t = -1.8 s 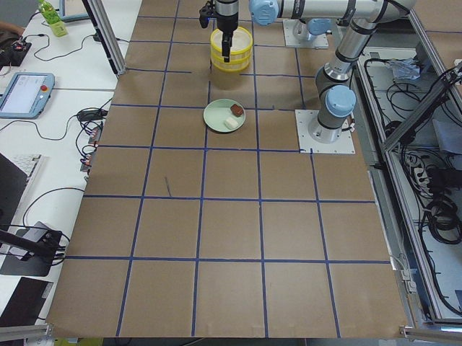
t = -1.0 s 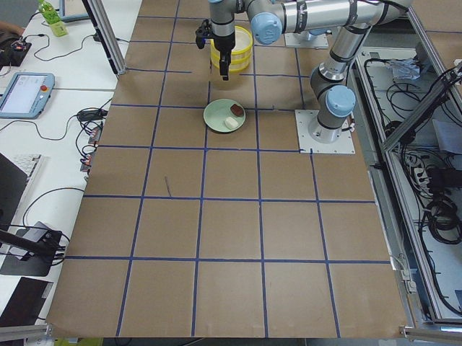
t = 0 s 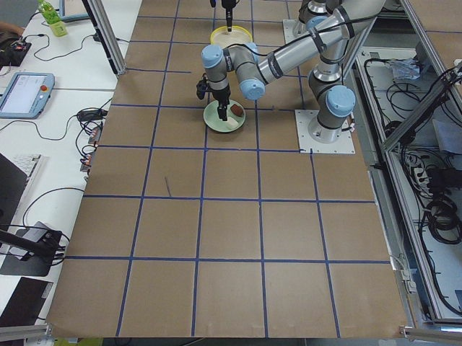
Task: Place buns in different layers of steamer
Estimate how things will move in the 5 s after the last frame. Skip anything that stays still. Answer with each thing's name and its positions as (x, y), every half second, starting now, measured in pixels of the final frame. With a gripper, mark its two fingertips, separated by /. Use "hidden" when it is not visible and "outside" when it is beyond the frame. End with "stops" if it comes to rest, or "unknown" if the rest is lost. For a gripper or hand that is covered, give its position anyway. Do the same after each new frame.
white bun: (231, 123) (231, 123) (230, 121) (228, 118) (221, 84) (220, 61) (222, 49) (221, 49) (221, 49) hidden hidden
yellow steamer layer: (232, 45) (232, 45) (229, 40) (227, 34) (228, 14) (229, 4) (230, 3) (230, 3) (230, 3) (229, 6) (228, 20)
robot's left gripper: (226, 121)/(228, 106) (231, 128)/(234, 114) (231, 127)/(233, 119) (227, 119)/(228, 117) (221, 86)/(221, 85) (220, 58)/(220, 56) (223, 48)/(223, 47) (227, 47)/(227, 46) (225, 51)/(223, 40) (208, 80)/(209, 65) (227, 111)/(227, 96)
robot's right gripper: (230, 33)/(230, 24) (231, 31)/(231, 28) (231, 30)/(231, 29) (227, 21)/(227, 20) (225, 2)/(225, 1) outside outside outside outside outside (223, 11)/(223, 10)

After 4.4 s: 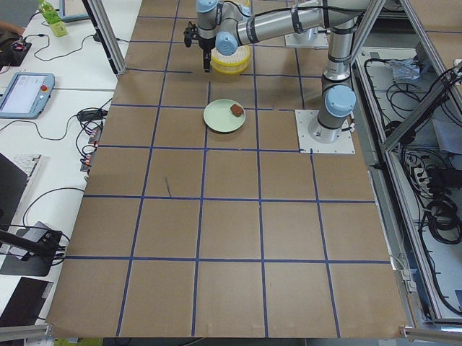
brown bun: (237, 110) (237, 110) (237, 110) (237, 110) (236, 110) (232, 104) (223, 88) (221, 71) (220, 55) (221, 43) (221, 34)
yellow steamer layer: (229, 4) (228, 17) (227, 30) (226, 41) (228, 42) (229, 44) stops
robot's left gripper: (208, 71)/(209, 57) (222, 108)/(223, 93) (237, 114)/(234, 99) (239, 115)/(236, 101) (237, 114)/(235, 107) (232, 109)/(232, 107) (221, 83)/(221, 81) (219, 63)/(218, 61) (220, 57)/(220, 56) (221, 45)/(220, 43) (222, 32)/(221, 30)
robot's right gripper: outside (223, 8)/(223, 7) (224, 23)/(224, 22) (226, 29)/(226, 28) (227, 30)/(227, 29) (228, 30)/(228, 29) (229, 30)/(229, 29) (230, 31)/(230, 29) (229, 29)/(228, 19) (223, 2)/outside outside

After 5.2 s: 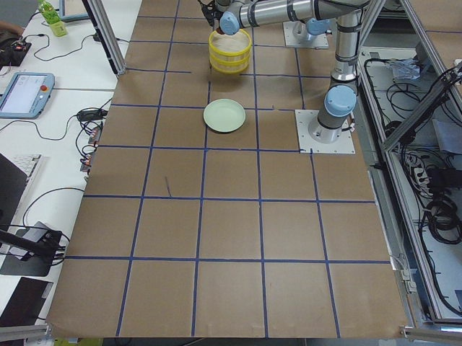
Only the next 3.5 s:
brown bun: (222, 30) (220, 40) stops
robot's left gripper: (222, 31)/(222, 29) (226, 36)/(220, 25) (224, 45)/(219, 30) (214, 60)/(213, 46) (233, 60)/(231, 44) (241, 59)/(238, 43) (237, 59)/(235, 44) (234, 60)/(232, 45)

